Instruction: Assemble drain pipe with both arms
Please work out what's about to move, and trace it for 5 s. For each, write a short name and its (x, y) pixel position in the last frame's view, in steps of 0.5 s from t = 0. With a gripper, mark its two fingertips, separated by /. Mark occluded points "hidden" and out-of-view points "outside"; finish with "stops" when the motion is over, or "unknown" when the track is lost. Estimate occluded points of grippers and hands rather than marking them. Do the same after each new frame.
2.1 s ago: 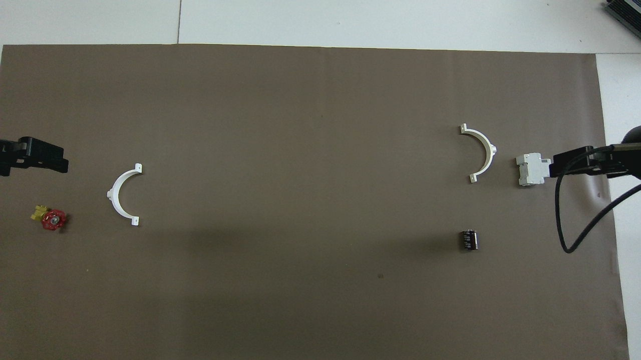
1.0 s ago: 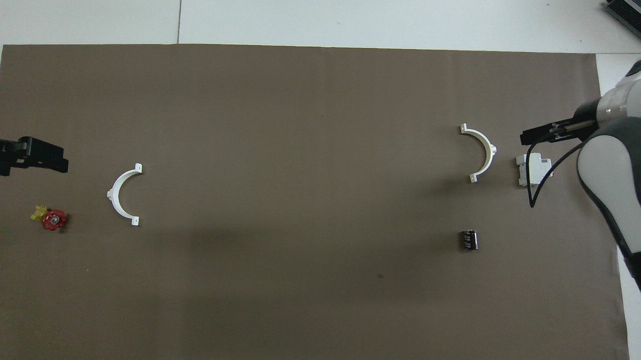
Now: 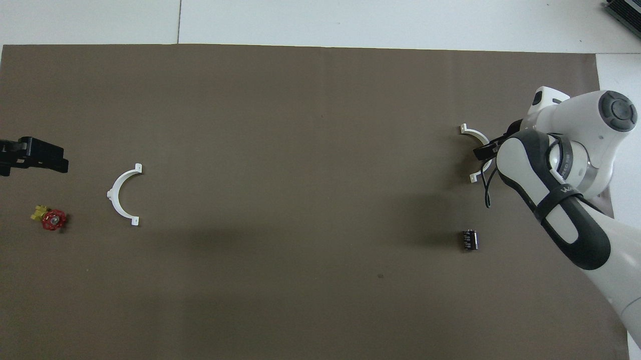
white half-ring pipe clamp: (479, 153) (479, 154) (473, 153) (435, 141) (367, 158) (337, 173) (333, 176) (322, 182) stops
robot's right gripper: (506, 135)/(478, 150) (500, 143)/(483, 152) (493, 141)/(487, 144) (451, 135)/(443, 136) (377, 158)/(369, 158) (353, 170)/(345, 171) (340, 176)/(332, 176) (340, 178)/(332, 178) (337, 179)/(330, 180) (342, 179)/(325, 181) (375, 160)/(338, 158)

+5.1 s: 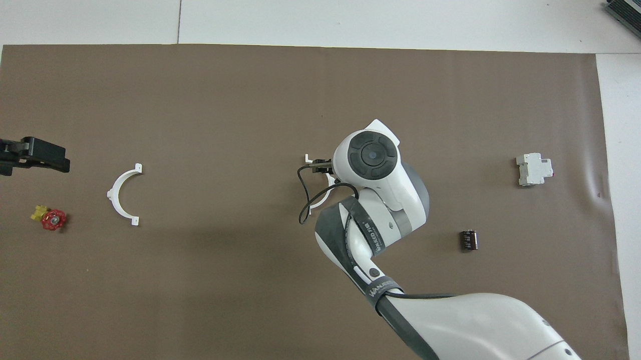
white half-ring pipe clamp: (124, 194) (124, 194) (124, 194) (124, 194) (124, 194) (124, 194) (124, 194) (124, 194) (132, 193) (175, 177) (230, 172)
robot's left gripper: (61, 164)/(6, 168) (77, 172)/(28, 177) (98, 179)/(56, 190) (113, 192)/(79, 212) (128, 198)/(97, 218) (134, 198)/(103, 219) (134, 199)/(104, 219) (129, 205)/(116, 213) (124, 207)/(122, 209) (166, 187)/(164, 190) (227, 189)/(225, 191)
robot's right gripper: (393, 151)/(355, 148) (523, 141)/(477, 133) (627, 167)/(572, 166) (632, 166)/(577, 167) (630, 163)/(573, 169) stops

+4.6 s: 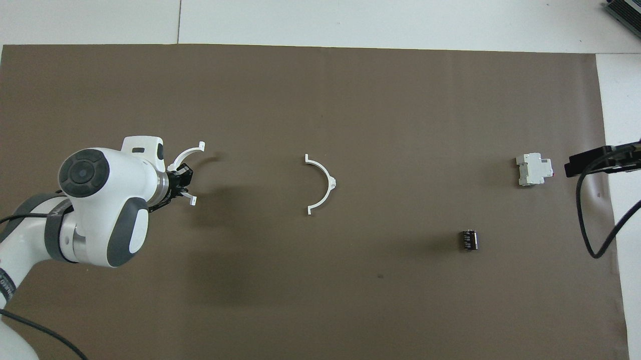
white half-ring pipe clamp: (186, 172) (242, 172) (262, 168) (279, 179) (279, 182) (283, 181) stops
robot's left gripper: (181, 186)/(178, 188) (241, 186)/(240, 188) (263, 180)/(261, 182) (281, 194)/(279, 196) (281, 196)/(280, 198) (285, 195)/(284, 198) stops

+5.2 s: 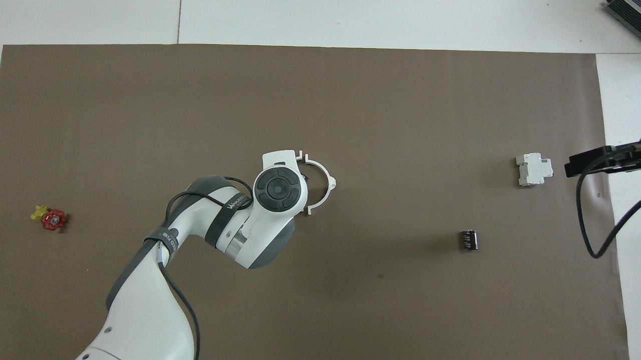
robot's left gripper: (290, 195)/(289, 198) (290, 196)/(288, 198) (290, 196)/(289, 198) (290, 196)/(289, 198) (291, 196)/(289, 199) (297, 200)/(296, 203) (296, 200)/(295, 202) (298, 194)/(290, 206) (302, 186)/(284, 215) (299, 189)/(278, 217) (272, 171)/(249, 202)

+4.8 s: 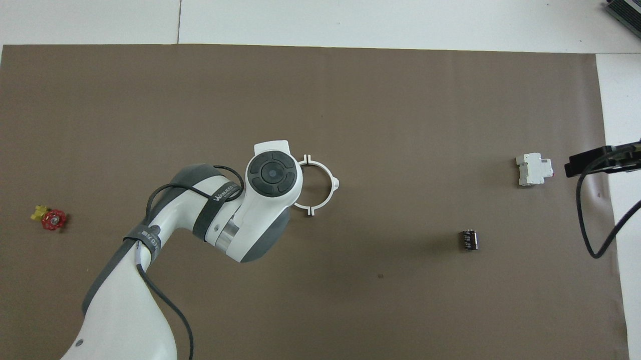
robot's left gripper: (289, 178)/(267, 207) (249, 168)/(221, 199) (175, 173)/(133, 197) (84, 192)/(31, 206) (41, 193)/outside (25, 178)/outside (80, 164)/(27, 165) (67, 157)/(12, 159) (55, 167)/outside (56, 163)/outside (51, 147)/outside

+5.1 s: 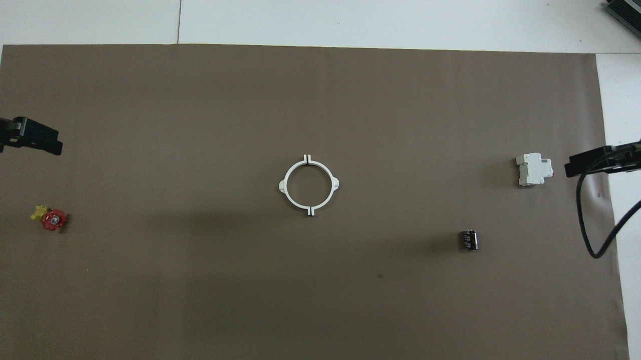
robot's left gripper: (52, 147)/outside (56, 142)/outside (60, 142)/(4, 141) (64, 159)/(9, 160) (66, 167)/(11, 169) (65, 170)/(11, 173) (62, 166)/(6, 169) (61, 159)/(5, 161) (61, 159)/(5, 161) (77, 158)/(21, 159) (88, 155)/(32, 157)

